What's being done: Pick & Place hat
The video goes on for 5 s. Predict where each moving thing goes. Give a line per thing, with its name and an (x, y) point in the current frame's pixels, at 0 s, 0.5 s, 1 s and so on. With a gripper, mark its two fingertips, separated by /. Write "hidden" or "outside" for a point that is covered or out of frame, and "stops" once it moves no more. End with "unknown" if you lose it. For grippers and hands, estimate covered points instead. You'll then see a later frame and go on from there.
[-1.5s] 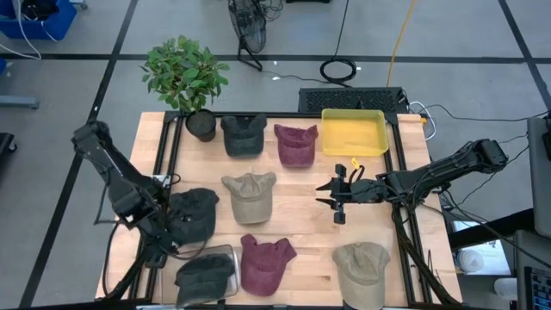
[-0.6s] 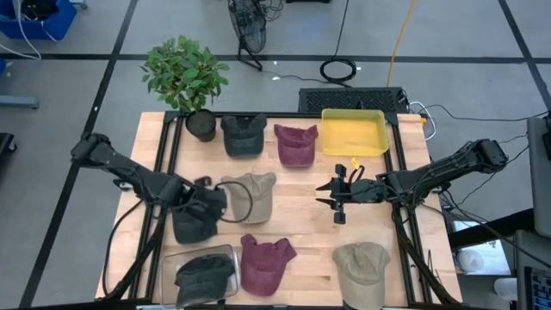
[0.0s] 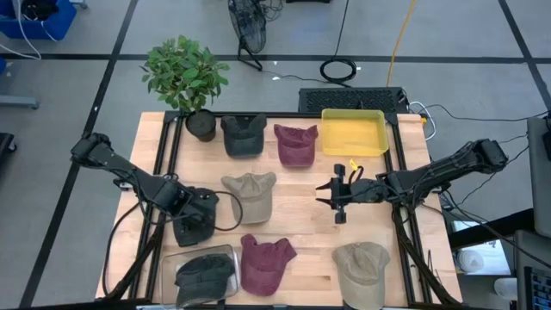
dark gray cap: (195, 216) (195, 216) (195, 216) (195, 216) (194, 216) (192, 215) (191, 213) (193, 231) (197, 262) (195, 284) (194, 287)
robot's left gripper: (194, 218)/(194, 225) (186, 207)/(190, 223) (184, 210)/(187, 224) (180, 200)/(184, 214) (189, 204)/(194, 218) (189, 210)/(193, 221) (190, 216)/(191, 217) (195, 224)/(195, 224) (201, 259)/(201, 260) (196, 289)/(196, 290) (202, 286)/(202, 287)
robot's right gripper: (315, 197)/(315, 189) (309, 166)/(311, 158) (310, 175)/(311, 167) (310, 179)/(310, 172) (311, 194)/(310, 186) (311, 195)/(311, 187) stops

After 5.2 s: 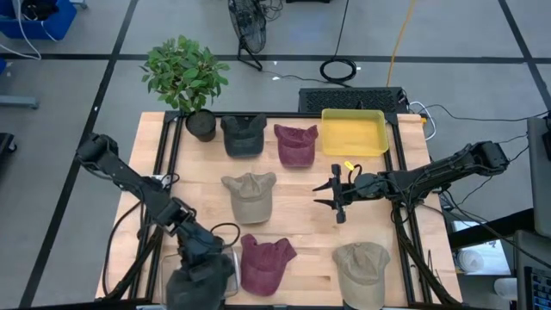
dark gray cap: (195, 287) (196, 285) (198, 283) (199, 282) (199, 282) (199, 281) (200, 281) (200, 280) (202, 275) (199, 277) (197, 280)
robot's left gripper: (199, 286)/(199, 286) (201, 278)/(203, 285) (199, 274)/(202, 280) (200, 269)/(202, 274) (206, 292)/(205, 301) (210, 269)/(211, 279) (210, 265)/(211, 275) (215, 276)/(215, 285) (221, 267)/(220, 276) (214, 271)/(213, 280) (218, 262)/(215, 271)

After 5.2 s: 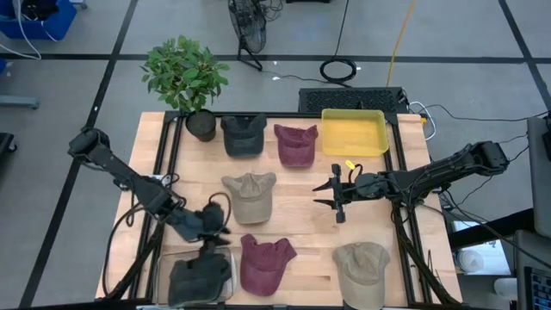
dark gray cap: (197, 280) (197, 280) (192, 280) (186, 281) stops
clear plastic bin: (196, 277) (196, 277) (191, 278) (186, 278) stops
robot's left gripper: (232, 234)/(232, 243) (241, 237)/(244, 244) (234, 257)/(234, 266) (230, 260)/(230, 268) (253, 234)/(250, 243) (268, 173)/(269, 184) (248, 152)/(248, 164) (242, 162)/(241, 174) stops
robot's right gripper: (312, 199)/(312, 191) (313, 199)/(312, 191) (313, 199)/(312, 191) (313, 199)/(312, 191) (312, 198)/(311, 190) (309, 199)/(309, 191) (289, 229)/(288, 221) (270, 247)/(268, 232) (269, 253)/(266, 240) (271, 252)/(268, 242) (271, 248)/(269, 239)

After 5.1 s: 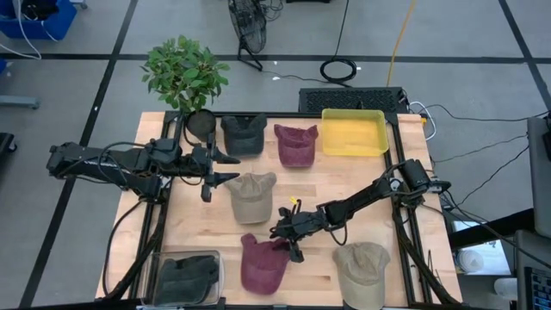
maroon cap: (265, 263) (281, 248) (297, 233) (314, 200) (331, 167) (342, 148) (347, 138) (352, 130) (353, 127) (351, 121) (349, 127)
robot's right gripper: (271, 248)/(270, 239) (274, 240)/(274, 240) (303, 220)/(303, 220) (329, 187)/(329, 187) (340, 160)/(340, 160) (359, 121)/(359, 121) (361, 118)/(361, 118) (363, 114)/(363, 114) (361, 109)/(361, 109) (358, 120)/(358, 120) (357, 118)/(357, 118)

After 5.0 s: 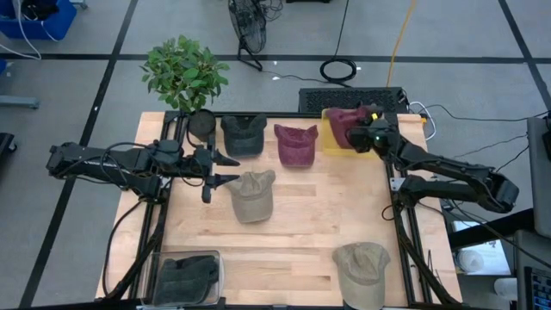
robot's left gripper: (242, 165)/(241, 176) (242, 165)/(241, 176) (242, 165)/(241, 176) (242, 164)/(241, 176) (242, 164)/(241, 175) (242, 165)/(241, 176) (251, 165)/(251, 176) (251, 171)/(250, 183) (251, 170)/(250, 182) (251, 170)/(250, 182) (251, 152)/(252, 164)
robot's right gripper: (357, 118)/(357, 118) (357, 124)/(358, 123) (353, 120)/(357, 115) (346, 111)/(350, 108) (346, 114)/(349, 114) (343, 120)/(344, 120) (339, 112)/(341, 111) (313, 134)/(314, 132) (299, 141)/(302, 136) (295, 139)/(298, 132) (293, 144)/(295, 137)

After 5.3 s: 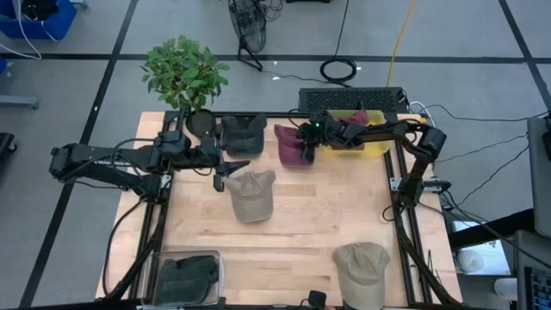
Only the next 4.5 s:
maroon cap: (296, 145) (296, 146) (294, 144) (327, 118) (342, 123) (342, 131) (344, 129) stops
robot's right gripper: (293, 145)/(295, 138) (295, 148)/(296, 145) (292, 144)/(292, 143) (326, 119)/(326, 119) (341, 124)/(341, 124) (340, 134)/(340, 133) (341, 129)/(341, 128) (346, 123)/(347, 122) (337, 131)/(339, 128) (336, 125)/(338, 123)

